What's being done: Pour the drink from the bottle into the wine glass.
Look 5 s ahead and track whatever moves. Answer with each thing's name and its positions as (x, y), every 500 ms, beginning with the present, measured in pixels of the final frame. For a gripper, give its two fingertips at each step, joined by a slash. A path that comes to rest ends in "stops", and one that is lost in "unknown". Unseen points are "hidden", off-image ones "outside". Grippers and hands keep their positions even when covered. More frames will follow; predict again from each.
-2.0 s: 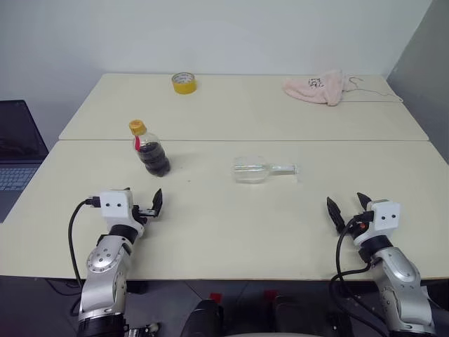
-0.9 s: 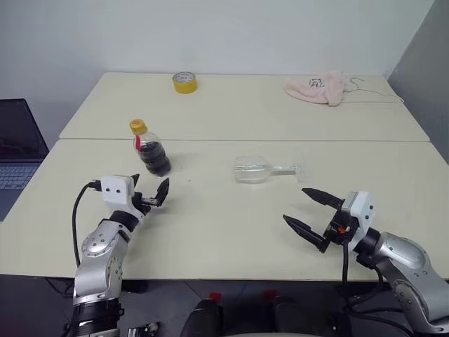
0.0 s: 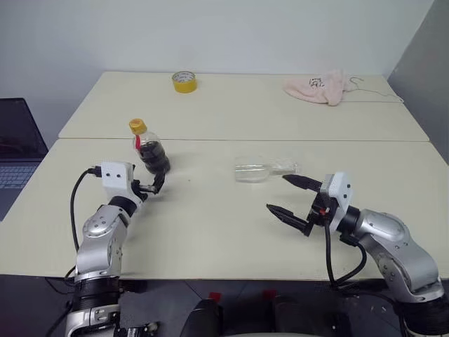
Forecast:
plastic bottle of dark drink: (151, 150) (151, 150) (151, 150) (153, 149) (164, 154) (180, 162) (191, 169) (198, 174) stops
yellow bottle cap: (138, 126) (138, 126) (138, 126) (142, 126) (155, 132) (173, 139) (187, 147) (196, 151) (195, 152) stops
left gripper: (134, 164)/(165, 168) (140, 157)/(172, 160) (143, 150)/(174, 154) (146, 148)/(173, 151) (157, 154)/(182, 158) (172, 160)/(197, 165) (182, 165)/(206, 171) (188, 168)/(212, 175) stops
right gripper: (267, 204)/(282, 176) (258, 194)/(275, 166) (255, 192)/(272, 164) (253, 191)/(271, 164) (254, 188)/(272, 160) (238, 176)/(258, 147) (213, 165)/(234, 137) (193, 158)/(215, 131) (182, 161)/(204, 135) (181, 159)/(197, 140) (183, 157)/(192, 145)

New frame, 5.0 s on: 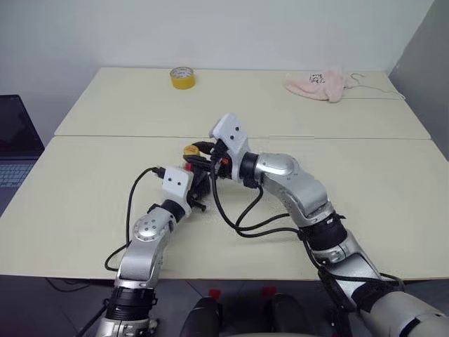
right gripper: (183, 157)/(192, 145) (186, 159)/(193, 141) (190, 158)/(203, 130) (185, 159)/(203, 134) (181, 160)/(199, 138) (182, 158)/(192, 145) (181, 161)/(188, 145) (180, 164)/(183, 142) (183, 168)/(193, 140) (182, 164)/(200, 138) (183, 161)/(204, 136)

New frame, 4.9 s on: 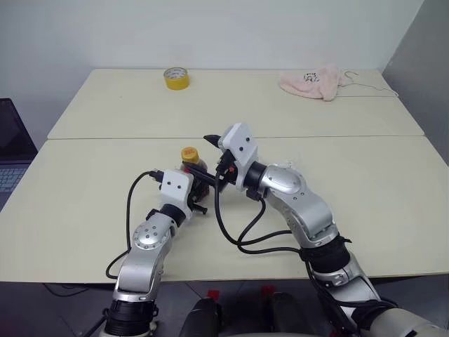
right gripper: (182, 162)/(203, 137) (183, 159)/(205, 135) (216, 152)/(237, 131) (204, 155)/(225, 132) (192, 157)/(212, 132) (184, 158)/(203, 133) (216, 154)/(236, 131) (184, 159)/(203, 133) (182, 159)/(201, 134) (191, 159)/(210, 134) (198, 159)/(216, 134)

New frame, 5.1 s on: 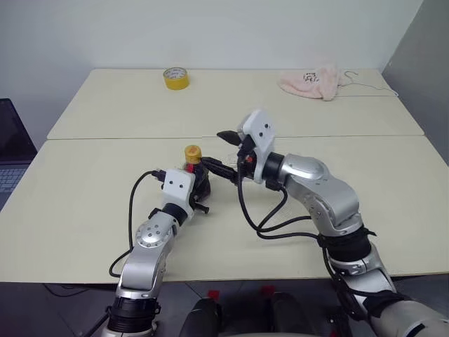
yellow bottle cap: (193, 153) (193, 153) (193, 153) (193, 153) (193, 153) (193, 153) (193, 153) (192, 152) (189, 151) (186, 149) (288, 140)
right gripper: (200, 159)/(217, 134) (180, 157)/(201, 135) (184, 154)/(206, 132) (184, 156)/(205, 134) (184, 158)/(205, 136) (184, 158)/(203, 138) (184, 156)/(196, 142) (183, 154)/(192, 144) (180, 153)/(189, 143) (177, 151)/(187, 142) (279, 143)/(291, 133)

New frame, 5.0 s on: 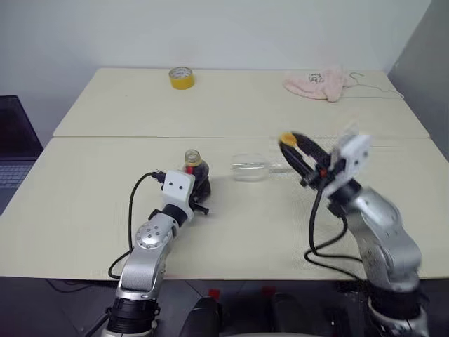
plastic bottle of dark drink: (196, 176) (196, 176) (195, 175) (185, 169) (175, 168) stops
yellow bottle cap: (288, 140) (335, 206) (340, 209) hidden hidden hidden hidden hidden hidden hidden hidden
left gripper: (186, 172)/(209, 178) (186, 172)/(209, 178) (184, 171)/(207, 176) (173, 165)/(197, 169) (163, 163)/(187, 166) (161, 172)/(196, 176) (159, 175)/(194, 178) (154, 183)/(184, 188) (179, 181)/(206, 200) (195, 184)/(217, 209) (209, 191)/(225, 219)
right gripper: (279, 143)/(291, 133) (326, 204)/(338, 200) (313, 206)/(338, 194) (262, 189)/(284, 162) (227, 191)/(243, 161) (227, 189)/(243, 160) (227, 192)/(243, 161) (239, 199)/(255, 168) (250, 203)/(265, 172) (259, 196)/(278, 169) (266, 190)/(285, 164)

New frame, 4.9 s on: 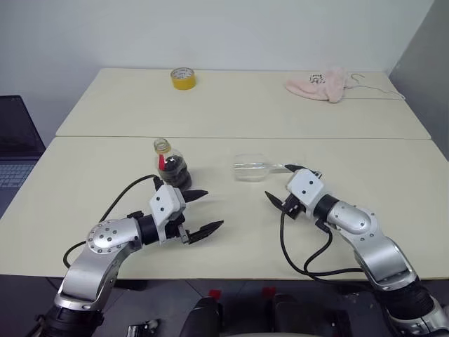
clear wine glass: (267, 169) (267, 169) (267, 169) (266, 162) (275, 142) (258, 148) (242, 155) (235, 164) (241, 173) (236, 173) (240, 174)
left gripper: (208, 192)/(224, 221) (212, 184)/(229, 211) (215, 179)/(232, 205) (217, 178)/(233, 204) (218, 178)/(235, 204) (213, 185)/(230, 210) (207, 189)/(224, 214) stops
right gripper: (265, 191)/(284, 166) (271, 184)/(289, 159) (273, 176)/(287, 150) (276, 167)/(281, 154) (285, 152)/(289, 144) (261, 165)/(268, 161) (243, 175)/(251, 171) (235, 182)/(244, 176) (231, 190)/(248, 179) (233, 190)/(250, 176) (233, 188)/(250, 174)

